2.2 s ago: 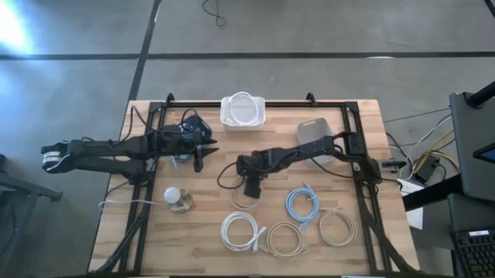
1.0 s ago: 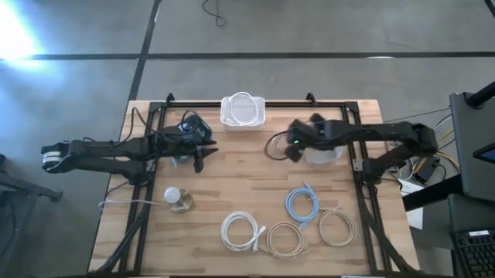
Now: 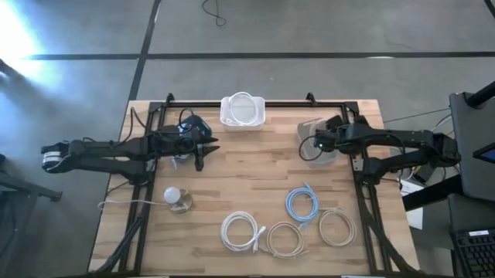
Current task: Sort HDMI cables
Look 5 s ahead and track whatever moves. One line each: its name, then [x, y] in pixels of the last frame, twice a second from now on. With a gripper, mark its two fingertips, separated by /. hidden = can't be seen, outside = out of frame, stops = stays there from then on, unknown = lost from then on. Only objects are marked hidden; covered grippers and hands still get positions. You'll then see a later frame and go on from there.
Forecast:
white coiled cable: [241, 232] [241, 232] [241, 232] [241, 232] [241, 232] [241, 232] [240, 232] [240, 232] [239, 233] [237, 224] [245, 167]
robot's left gripper: [218, 139]/[219, 145] [218, 139]/[220, 145] [218, 139]/[220, 145] [219, 140]/[220, 146] [222, 153]/[222, 158] [236, 185]/[234, 190] [245, 200]/[244, 206] [238, 214]/[238, 219] [239, 215]/[237, 220] [239, 213]/[239, 213] [241, 159]/[241, 159]
robot's right gripper: [339, 127]/[341, 126] [340, 130]/[342, 129] [336, 131]/[342, 129] [324, 125]/[332, 122] [289, 142]/[293, 137] [281, 159]/[283, 154] [281, 167]/[282, 162] stops

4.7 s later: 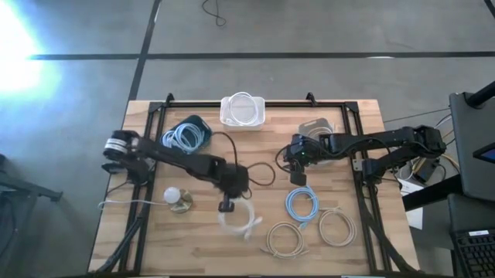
white coiled cable: [237, 217] [250, 134] [243, 118] [241, 111] stops
blue coiled cable: [302, 205] [302, 205] [302, 205] [302, 205] [302, 205] [302, 205] [302, 205] [302, 205] [300, 205] [298, 204] [291, 199]
robot's left gripper: [241, 198]/[241, 198] [239, 126]/[239, 127] [228, 96]/[228, 97] [231, 99]/[231, 99] [225, 95]/[228, 99] [232, 103]/[235, 109] [236, 122]/[239, 128] [236, 125]/[239, 131] [236, 124]/[239, 130] [236, 124]/[239, 130] [245, 146]/[246, 150]
robot's right gripper: [284, 167]/[284, 163] [285, 167]/[285, 163] [285, 167]/[285, 163] [285, 167]/[285, 163] [285, 167]/[285, 163] [286, 172]/[286, 169] [295, 190]/[296, 186] [303, 194]/[303, 190] [304, 193]/[304, 190] [300, 190]/[300, 188] [293, 184]/[293, 184]

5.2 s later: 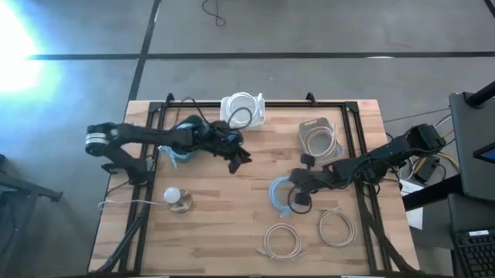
blue coiled cable: [285, 195] [276, 187] [274, 185] [272, 183] [266, 173] [237, 148] [198, 129] [189, 133] [187, 133] stops
robot's left gripper: [251, 155]/[252, 160] [262, 174]/[263, 177] [267, 175]/[267, 178] [268, 173]/[268, 176] [265, 169]/[265, 170] [238, 144]/[238, 144] [195, 124]/[196, 124] [196, 130]/[197, 130] [190, 136]/[192, 136] [181, 134]/[187, 136] [180, 123]/[186, 126]
robot's right gripper: [289, 179]/[289, 179] [281, 172]/[281, 172] [278, 170]/[278, 170] [277, 169]/[277, 169] [276, 172]/[277, 166] [271, 172]/[273, 165] [271, 172]/[273, 165] [271, 171]/[273, 166] [271, 172]/[273, 165] [271, 172]/[273, 165] [271, 179]/[272, 172]

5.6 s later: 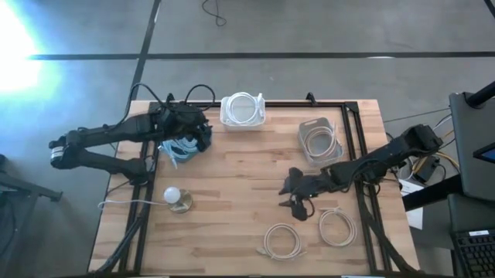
beige coiled cable: [282, 242] [281, 243] [283, 242] [285, 227] [291, 188] [304, 149] [317, 135] [322, 137] stops
robot's right gripper: [279, 204]/[279, 195] [284, 233]/[283, 223] [280, 230]/[280, 223] [285, 217]/[284, 215] [293, 177]/[294, 175] [312, 132]/[313, 131] [332, 129]/[334, 128] [334, 129]/[339, 128] [323, 143]/[330, 139] [326, 190]/[331, 184] [333, 213]/[337, 207]

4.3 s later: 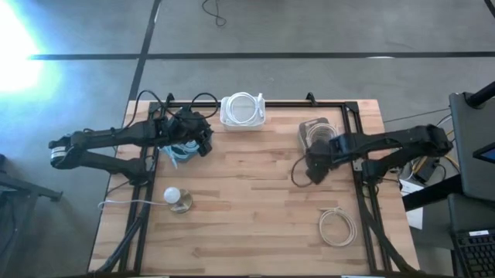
beige coiled cable: [337, 227] [337, 227] [338, 227] [325, 209] [313, 191] [312, 171] [318, 149] [321, 141] [323, 141] stops
robot's right gripper: [319, 167]/[325, 161] [334, 209]/[338, 202] [336, 213]/[340, 206] [341, 215]/[343, 210] [315, 201]/[316, 198] [307, 137]/[309, 134] [326, 123]/[330, 121] [337, 132]/[340, 131] [334, 133]/[341, 130] [319, 128]/[326, 124] [312, 143]/[312, 143]

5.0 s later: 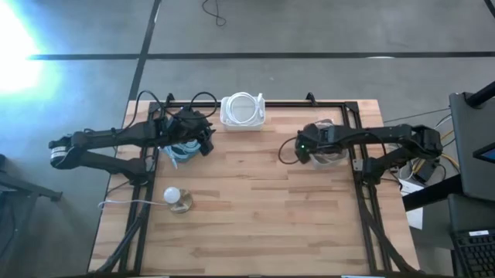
robot's right gripper: [312, 143]/[312, 143] [310, 144]/[310, 144] [309, 152]/[311, 150] [313, 157]/[317, 152] [317, 152]/[317, 152] [316, 156]/[317, 154] [313, 152]/[316, 149] [312, 151]/[312, 150] [313, 158]/[313, 158] [318, 153]/[318, 153] [315, 153]/[315, 153]

